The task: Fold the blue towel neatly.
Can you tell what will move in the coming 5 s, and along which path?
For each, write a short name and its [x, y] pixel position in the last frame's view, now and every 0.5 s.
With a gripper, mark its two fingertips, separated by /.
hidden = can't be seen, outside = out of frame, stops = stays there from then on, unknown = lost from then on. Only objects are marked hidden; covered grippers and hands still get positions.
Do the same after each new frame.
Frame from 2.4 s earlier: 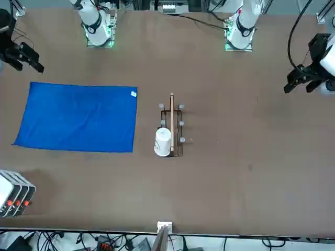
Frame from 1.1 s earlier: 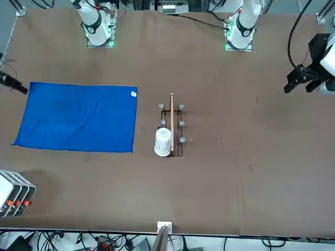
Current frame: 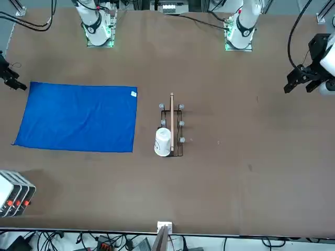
blue towel: [79, 118] [79, 118] [79, 118] [79, 118] [79, 118] [79, 118] [79, 118] [79, 118] [80, 118] [86, 119] [94, 120]
left gripper: [26, 89]/[16, 89] [29, 88]/[21, 89] [33, 89]/[26, 90] [36, 91]/[28, 91] [37, 92]/[29, 92] [36, 90]/[30, 90] [36, 87]/[32, 88] [35, 89]/[33, 89] [39, 93]/[37, 94] [55, 97]/[53, 98] [75, 99]/[74, 100]

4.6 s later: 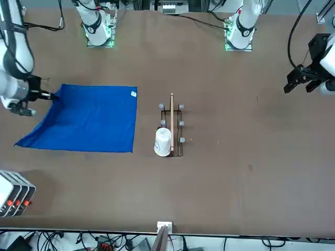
blue towel: [87, 119] [96, 120] [100, 120] [103, 120] [105, 119] [106, 119] stops
left gripper: [59, 98]/[57, 99] [81, 99]/[79, 100] [98, 96]/[97, 98] [112, 89]/[110, 91] [123, 83]/[121, 84] [130, 81]/[129, 83] [137, 80]/[136, 81] [141, 79]/[140, 80] [143, 79]/[141, 80] [145, 81]/[142, 80] [149, 84]/[143, 81]

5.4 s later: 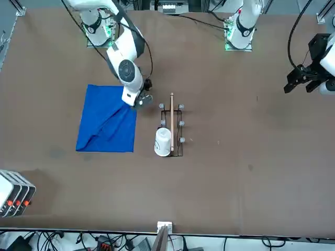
left gripper: [151, 86]/[143, 82] [135, 102]/[125, 96] [119, 119]/[109, 112] [113, 126]/[104, 120] [112, 127]/[103, 121] [110, 127]/[103, 121] [110, 126]/[104, 121] [110, 125]/[105, 121] [110, 124]/[106, 122] [110, 125]/[108, 124] [113, 128]/[111, 126]

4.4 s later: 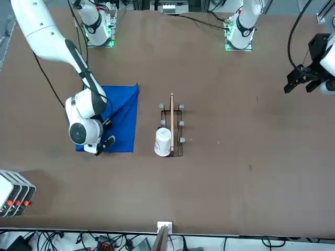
left gripper: [109, 124]/[107, 123] [111, 128]/[110, 126] [117, 128]/[115, 126] [121, 129]/[119, 127] [125, 132]/[124, 130] [129, 135]/[128, 134] [132, 139]/[131, 137] [134, 141]/[133, 140] [136, 143]/[135, 141] [138, 144]/[137, 142] [140, 146]/[138, 144]

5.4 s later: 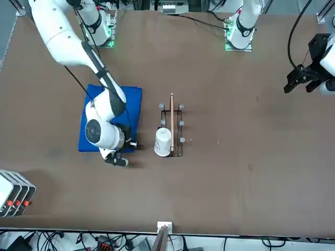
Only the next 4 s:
left gripper: [141, 148]/[139, 145] [138, 150]/[132, 147] [134, 151]/[124, 149] [118, 147]/[105, 146] [92, 138]/[73, 138] [75, 126]/[54, 126] [63, 115]/[41, 116] [55, 101]/[33, 101] [51, 88]/[29, 87]

